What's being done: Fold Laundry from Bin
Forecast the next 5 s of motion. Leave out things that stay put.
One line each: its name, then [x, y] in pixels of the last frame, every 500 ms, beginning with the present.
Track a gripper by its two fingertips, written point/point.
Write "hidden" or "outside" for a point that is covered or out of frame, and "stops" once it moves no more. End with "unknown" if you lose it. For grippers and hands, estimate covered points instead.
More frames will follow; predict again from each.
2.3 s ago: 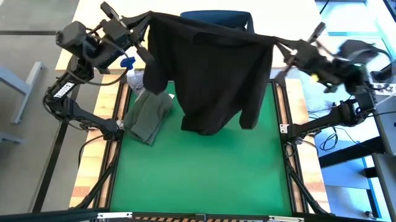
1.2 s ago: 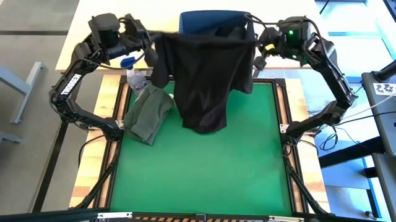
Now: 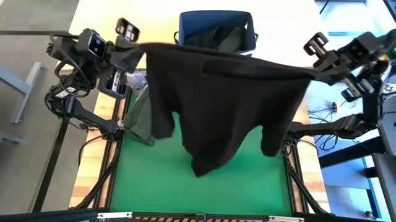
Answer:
black t-shirt: [221, 99] [214, 89] [208, 80] [203, 77] [204, 97] [204, 118] [202, 131] stops
robot's left gripper: [141, 46]/[141, 46] [158, 26]/[158, 27] [158, 15]/[158, 15] [146, 49]/[146, 50] [121, 36]/[121, 36] [163, 47]/[163, 47] [174, 72]/[174, 73] [169, 67]/[174, 72] [176, 123]/[178, 128] [158, 153]/[161, 159] [155, 170]/[156, 176]
robot's right gripper: [315, 75]/[314, 75] [267, 68]/[267, 68] [263, 27]/[264, 27] [284, 64]/[284, 64] [318, 57]/[318, 57] [256, 70]/[256, 70] [236, 78]/[236, 77] [241, 82]/[245, 77] [230, 120]/[230, 113] [225, 154]/[226, 148] [223, 183]/[224, 177]

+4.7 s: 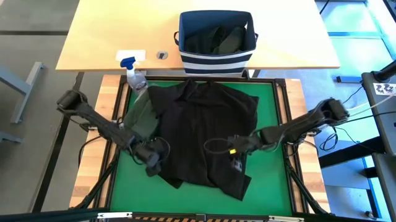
robot's left gripper: [157, 158]/[159, 164] [159, 177]/[159, 183] [165, 175]/[165, 178] [169, 168]/[169, 168] [171, 169]/[171, 172] [173, 180]/[173, 187] [176, 175]/[177, 176] [176, 177]/[176, 177] [176, 152]/[176, 152] stops
robot's right gripper: [223, 163]/[224, 156] [223, 193]/[223, 187] [226, 189]/[227, 183] [232, 173]/[232, 172] [228, 179]/[229, 175] [233, 193]/[235, 184] [229, 187]/[232, 179] [234, 177]/[234, 177] [233, 153]/[233, 153] [235, 191]/[237, 183] [236, 190]/[237, 183]

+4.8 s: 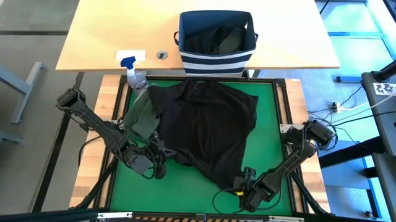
black t-shirt: [205, 127] [206, 128] [207, 133] [203, 138] [202, 139] [206, 149] [211, 154] stops
robot's left gripper: [176, 153]/[176, 153] [176, 154]/[176, 154] [172, 156]/[172, 156] [160, 182]/[160, 183] [158, 188]/[157, 192] [161, 189]/[161, 191] [154, 199]/[154, 201] [178, 155]/[179, 158] [172, 117]/[176, 121] [159, 108]/[163, 112] [158, 111]/[160, 115]
robot's right gripper: [237, 193]/[239, 184] [238, 189]/[238, 188] [238, 188]/[238, 187] [253, 193]/[254, 190] [240, 200]/[243, 192] [233, 193]/[236, 185] [241, 199]/[242, 190] [226, 168]/[229, 160] [231, 142]/[233, 134] [225, 134]/[227, 127] [220, 128]/[223, 122]

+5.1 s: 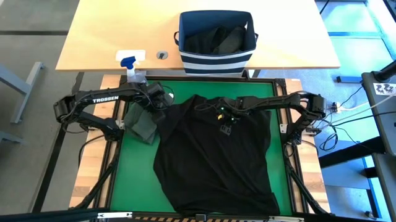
black t-shirt: [213, 155] [211, 153] [210, 152] [210, 152] [210, 152] [211, 151] [213, 147] stops
robot's left gripper: [158, 111]/[160, 114] [159, 106]/[159, 107] [149, 86]/[149, 87] [161, 85]/[164, 90] [180, 94]/[183, 99] [180, 108]/[183, 112] [177, 105]/[180, 109] [183, 98]/[185, 103] [179, 144]/[177, 151] [151, 180]/[150, 188] [163, 185]/[162, 192]
robot's right gripper: [220, 128]/[223, 122] [220, 128]/[223, 122] [221, 128]/[223, 122] [222, 128]/[224, 121] [226, 113]/[229, 107] [233, 114]/[237, 109] [245, 104]/[249, 97] [229, 113]/[231, 106] [223, 140]/[223, 131] [217, 151]/[217, 142] [216, 156]/[218, 149]

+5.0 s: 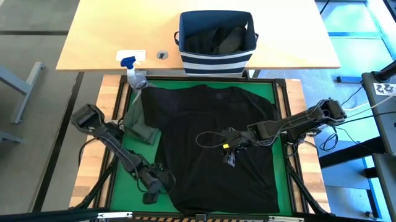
black t-shirt: [213, 146] [217, 144] [217, 144] [217, 144] [217, 144] [217, 144] [217, 144] [217, 144] [217, 143] [217, 140] [218, 137]
robot's left gripper: [163, 185]/[162, 192] [183, 138]/[186, 144] [173, 163]/[172, 169] [182, 178]/[181, 185] [197, 134]/[198, 138] [172, 172]/[171, 176] [194, 173]/[194, 177] [202, 151]/[202, 154] [172, 185]/[171, 188] [203, 164]/[203, 167] [204, 149]/[204, 151]
robot's right gripper: [216, 156]/[218, 149] [216, 154]/[218, 147] [216, 156]/[218, 149] [216, 155]/[218, 148] [216, 157]/[219, 150] [219, 166]/[221, 158] stops

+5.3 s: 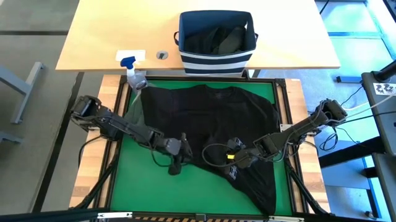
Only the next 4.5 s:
black t-shirt: [218, 136] [218, 136] [218, 136] [218, 136] [218, 137] [217, 139] [213, 144] [210, 148] stops
robot's left gripper: [192, 158]/[192, 161] [188, 147]/[188, 152] [188, 146]/[187, 150] [187, 147]/[187, 149] [191, 149]/[191, 149] [170, 177]/[170, 177] [145, 198]/[145, 199] [145, 192]/[144, 196] [176, 152]/[176, 156] [188, 140]/[189, 143]
robot's right gripper: [217, 164]/[219, 156] [217, 164]/[219, 156] [217, 163]/[219, 155] [216, 162]/[219, 154] [217, 164]/[219, 156] [223, 180]/[224, 172] [233, 198]/[235, 189] [234, 191]/[235, 182] [232, 156]/[233, 148] [238, 145]/[239, 138]

